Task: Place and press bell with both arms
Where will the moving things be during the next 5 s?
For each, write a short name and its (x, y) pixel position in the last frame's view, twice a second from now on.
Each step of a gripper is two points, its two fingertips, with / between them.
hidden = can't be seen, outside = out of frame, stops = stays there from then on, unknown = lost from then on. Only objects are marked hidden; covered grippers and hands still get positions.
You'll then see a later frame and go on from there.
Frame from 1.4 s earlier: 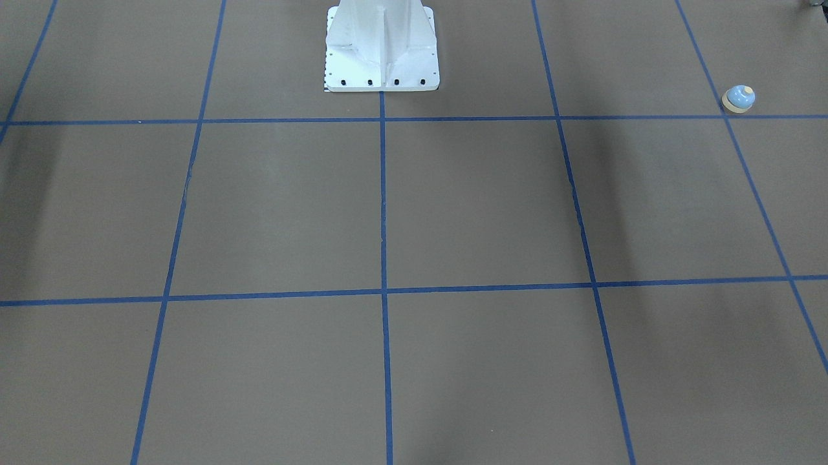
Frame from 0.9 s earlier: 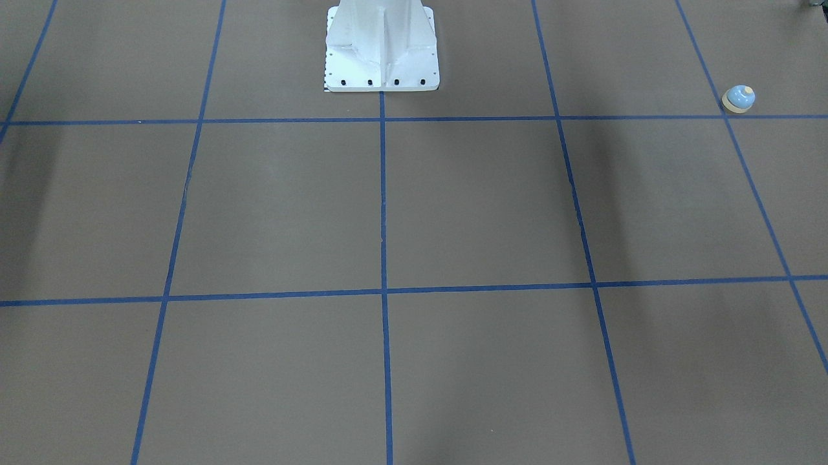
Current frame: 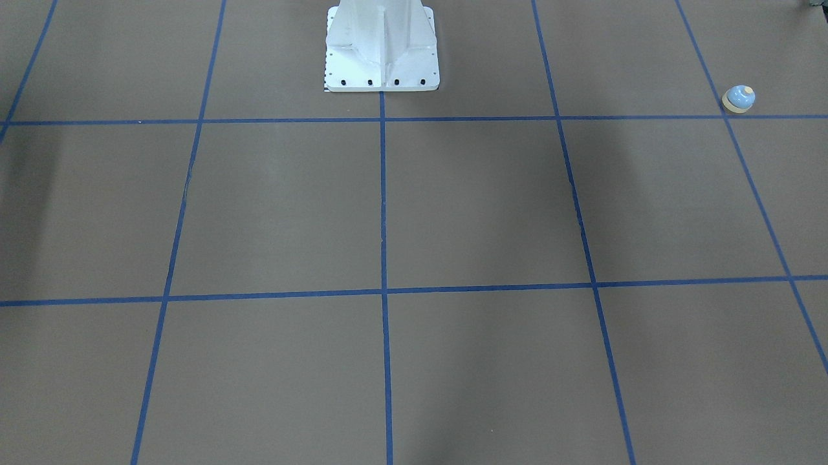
robot's left gripper: outside outside (824, 84)/(798, 132) (770, 62)/(769, 105) (757, 59)/(770, 96) (746, 79)/(760, 112) (736, 81)/(749, 114) (724, 74)/(737, 106) (734, 69)/(746, 102) (738, 74)/(750, 106) (740, 75)/(752, 107)

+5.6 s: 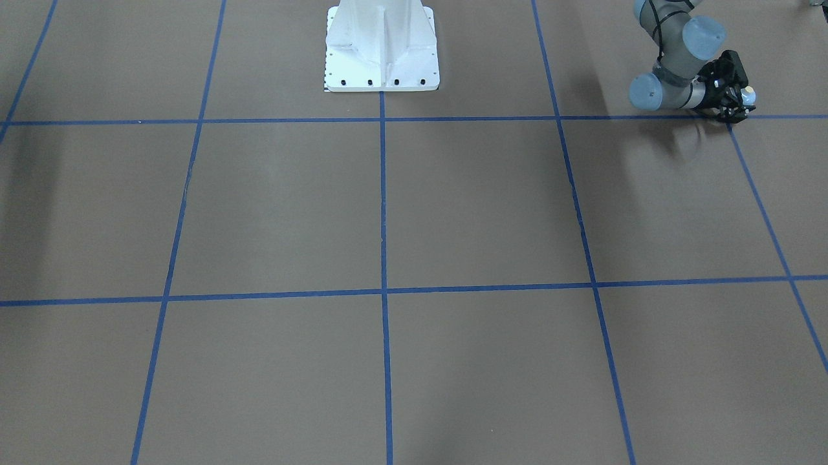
small blue bell: (739, 98) (741, 98) (743, 98) (755, 84) (766, 90) (720, 146) (674, 201) (591, 249) (482, 276) (428, 273) (375, 271)
robot's left gripper: (740, 76)/(752, 108) (744, 77)/(756, 108) (752, 82)/(760, 103) (772, 57)/(777, 81) (780, 82)/(777, 110) (800, 145)/(786, 176) (740, 209)/(711, 234) (596, 275)/(559, 282) (489, 296)/(452, 290) (410, 290)/(376, 283) (388, 291)/(356, 284)

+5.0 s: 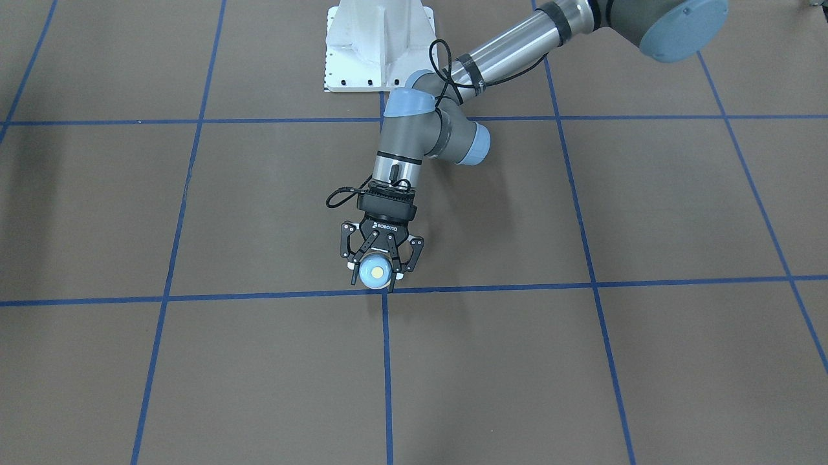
robot's left gripper: (388, 291)/(356, 284) (385, 284)/(354, 277) (384, 283)/(353, 276) (386, 275)/(341, 264) (373, 279)/(325, 263) (444, 333)/(388, 319) (583, 356)/(523, 341) (670, 332)/(612, 318) (702, 315)/(645, 302) (740, 282)/(679, 270) (788, 272)/(723, 259)
robot's right gripper: outside outside outside outside outside outside outside (197, 228)/(194, 229) (336, 227)/(336, 227) (365, 248)/(365, 248) (375, 268)/(375, 268)

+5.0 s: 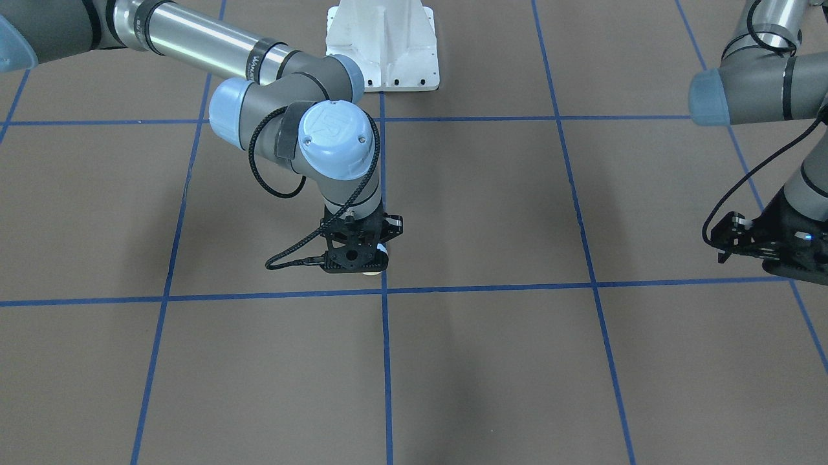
robot's left gripper: (788, 272)/(723, 259) (792, 272)/(727, 258) (793, 272)/(728, 259) (793, 272)/(728, 259) (793, 272)/(728, 259) (793, 272)/(728, 259) (798, 272)/(732, 259) (814, 254)/(748, 242) outside outside outside
robot's right gripper: (375, 268)/(375, 268) (378, 274)/(378, 274) (376, 277)/(376, 277) (374, 278)/(374, 278) (374, 278)/(374, 278) (375, 278)/(375, 278) (371, 273)/(371, 273) (271, 247)/(231, 247) (63, 233)/outside outside outside

